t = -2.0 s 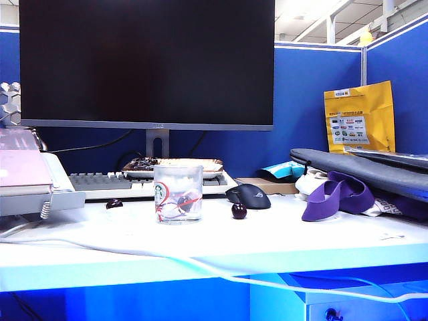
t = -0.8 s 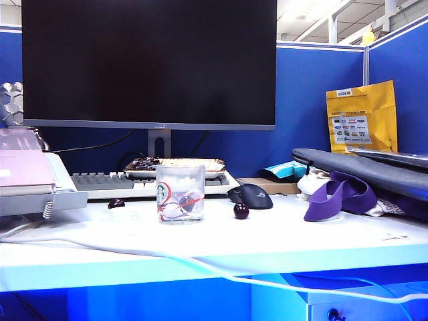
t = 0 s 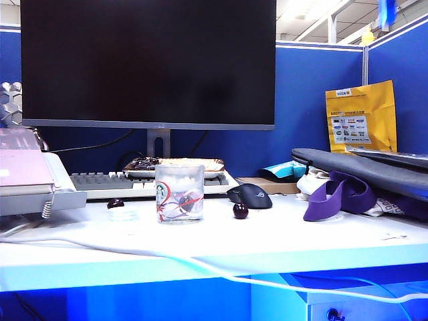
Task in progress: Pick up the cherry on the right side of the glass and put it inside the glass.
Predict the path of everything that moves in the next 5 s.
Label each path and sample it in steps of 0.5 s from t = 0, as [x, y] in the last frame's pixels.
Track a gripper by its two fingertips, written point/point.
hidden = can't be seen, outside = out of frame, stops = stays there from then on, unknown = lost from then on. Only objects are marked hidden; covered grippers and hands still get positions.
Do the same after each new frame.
robot's right gripper: outside [292, 50]/[305, 61] [271, 130]/[303, 136] [237, 154]/[268, 164] [226, 185]/[265, 197] [221, 180]/[258, 193] [223, 188]/[259, 198] [224, 194]/[261, 204] [225, 201]/[258, 210] [227, 205]/[255, 213] [232, 208]/[247, 212]

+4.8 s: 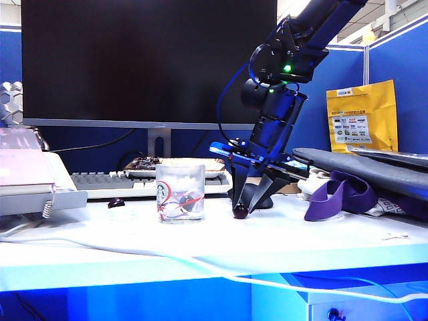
dark red cherry: [240, 211] [238, 209] [231, 179] [219, 144] [196, 124] [180, 144] [181, 185] [179, 209] stops
robot's right gripper: [232, 209]/[249, 213] [232, 207]/[247, 212] [225, 184]/[238, 188] [217, 137]/[229, 143] [195, 111]/[207, 121] [174, 136]/[188, 144] [170, 143]/[197, 157] [196, 21]/[198, 22] outside stops

